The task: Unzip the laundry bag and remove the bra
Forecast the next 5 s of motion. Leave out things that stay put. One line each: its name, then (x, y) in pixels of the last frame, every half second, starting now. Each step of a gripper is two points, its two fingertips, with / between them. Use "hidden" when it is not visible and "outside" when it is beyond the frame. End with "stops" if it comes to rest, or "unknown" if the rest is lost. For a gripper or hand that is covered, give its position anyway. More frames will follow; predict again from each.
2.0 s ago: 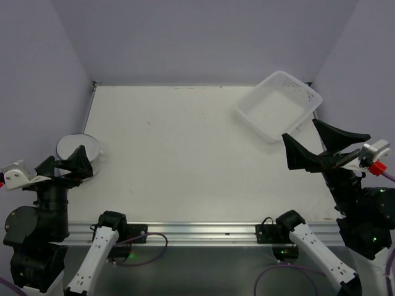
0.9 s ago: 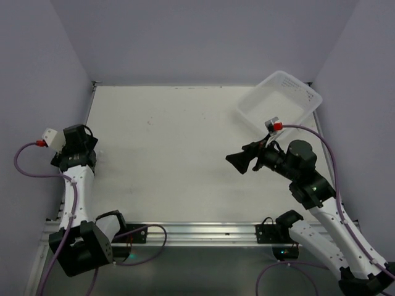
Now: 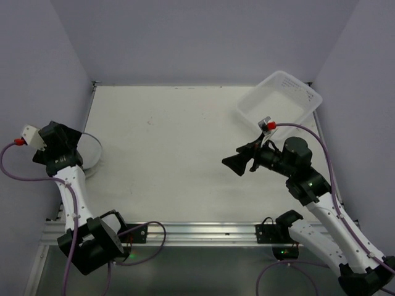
white mesh laundry bag: (81, 155) (81, 155) (125, 159) (176, 162) (226, 166) (240, 162) (246, 162) (238, 161) (230, 162) (228, 161) (227, 160)
robot's left gripper: (60, 157)/(70, 135) (64, 169)/(75, 149) (83, 156)/(84, 155) (145, 136)/(145, 136) (178, 146)/(179, 146) (177, 147)/(190, 146) (188, 156)/(200, 154) (187, 155)/(200, 154) (180, 156)/(194, 156) (180, 154)/(194, 157) (202, 151)/(213, 151)
robot's right gripper: (224, 160)/(236, 150) (223, 162)/(235, 151) (223, 162)/(235, 151) (222, 161)/(234, 152) (221, 158)/(234, 152) (222, 156)/(238, 157) (245, 156)/(262, 162) (250, 150)/(267, 160) (218, 145)/(232, 143) (218, 142)/(235, 136) (235, 161)/(251, 163)

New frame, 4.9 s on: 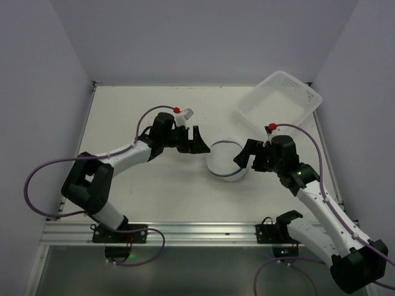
white mesh laundry bag: (227, 160) (219, 158) (210, 155) (206, 155) (205, 157) (204, 160) (206, 158) (210, 158) (209, 157) (205, 157) (205, 156)
robot's left gripper: (198, 149)/(210, 150) (214, 157)/(215, 157) (205, 148)/(205, 148) (200, 155)/(200, 155) (198, 158)/(198, 158) (186, 171)/(195, 164) (180, 164)/(192, 159) (198, 163)/(198, 163) (202, 157)/(202, 157) (202, 152)/(202, 152) (202, 151)/(202, 151)
robot's right gripper: (235, 159)/(253, 161) (232, 160)/(248, 160) (223, 166)/(238, 164) (203, 172)/(210, 171) (204, 168)/(209, 168) (214, 163)/(219, 163) (216, 156)/(220, 156) (212, 150)/(217, 149) (226, 163)/(230, 162) (221, 169)/(225, 168) (214, 163)/(219, 162)

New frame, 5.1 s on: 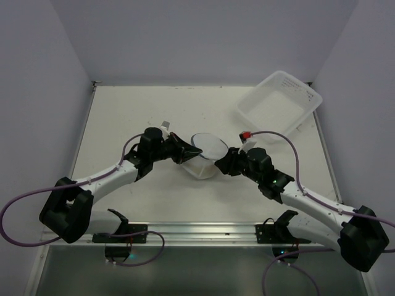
robot's left gripper: (202, 151)/(202, 151) (202, 150)/(202, 150) (203, 146)/(203, 146) (202, 145)/(202, 145) (201, 146)/(201, 146) (201, 146)/(201, 146) (198, 149)/(198, 149) (196, 147)/(196, 147) (197, 146)/(197, 146) (197, 148)/(197, 148) (192, 153)/(192, 153)
robot's right gripper: (216, 162)/(221, 161) (221, 155)/(229, 156) (230, 168)/(237, 170) (221, 161)/(226, 161) (212, 161)/(217, 161) (215, 160)/(219, 160) (231, 155)/(231, 155) (224, 162)/(229, 162) (219, 162)/(226, 160) (217, 160)/(222, 158) (223, 154)/(223, 154)

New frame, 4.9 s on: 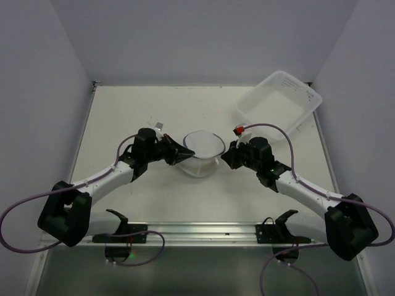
white mesh laundry bag: (202, 154) (203, 147) (204, 146) (204, 146) (205, 147) (203, 146) (202, 149) (201, 145) (202, 147) (203, 157) (200, 157)
robot's left gripper: (194, 153)/(194, 153) (186, 145)/(188, 143) (179, 150)/(190, 140) (194, 153)/(194, 153) (188, 147)/(188, 147) (175, 139)/(188, 130) (190, 154)/(193, 151) (188, 152)/(188, 152) (176, 137)/(188, 128) (187, 155)/(197, 148) (194, 153)/(194, 153)
robot's right gripper: (222, 156)/(222, 156) (219, 161)/(219, 161) (195, 165)/(195, 165) (198, 164)/(198, 164) (224, 153)/(224, 153) (196, 163)/(196, 163) (191, 159)/(191, 159) (226, 150)/(226, 150) (200, 161)/(200, 161) (187, 159)/(187, 159) (197, 165)/(197, 165)

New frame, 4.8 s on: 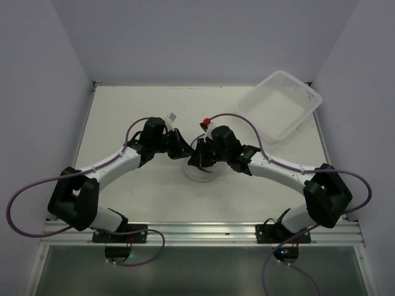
white mesh laundry bag: (203, 158) (196, 157) (192, 157) (194, 157) (195, 158) (194, 150) (192, 148) (194, 150) (200, 152) (203, 161) (205, 164)
white bra: hidden hidden hidden hidden hidden hidden hidden hidden (195, 150) (193, 159) (194, 164)
robot's left gripper: (195, 153)/(196, 153) (186, 154)/(186, 154) (171, 163)/(182, 156) (164, 170)/(173, 165) (177, 172)/(181, 170) (179, 162)/(179, 162) (174, 157)/(174, 157) (174, 157)/(174, 157) (173, 160)/(173, 160) (173, 174)/(173, 174) (174, 174)/(174, 174)
robot's right gripper: (189, 162)/(189, 162) (218, 163)/(218, 163) (212, 147)/(227, 146) (197, 145)/(214, 143) (207, 163)/(221, 165) (222, 156)/(237, 160) (200, 136)/(219, 137) (207, 146)/(225, 148) (230, 144)/(247, 148) (204, 145)/(213, 145) (187, 157)/(200, 153)

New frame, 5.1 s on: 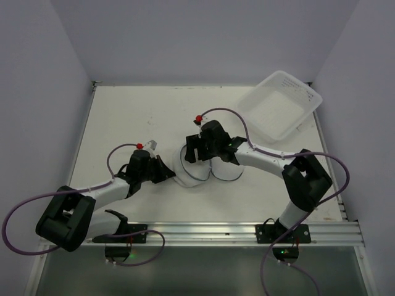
white bra: (194, 164) (191, 164) (200, 149) (234, 102) (275, 80) (273, 100) (274, 112) stops
yellow bra: hidden hidden hidden (189, 159) (189, 159) (190, 160) (192, 160) (193, 161) (194, 161) (193, 160) (197, 161)
robot's right gripper: (186, 158)/(200, 154) (190, 164)/(190, 164) (198, 143)/(198, 143) (253, 68)/(253, 68) (283, 58)/(283, 58) (283, 89)/(283, 89) (279, 90)/(292, 101) (200, 142)/(212, 139) (186, 164)/(197, 161) (188, 164)/(191, 163) (198, 166)/(198, 166)

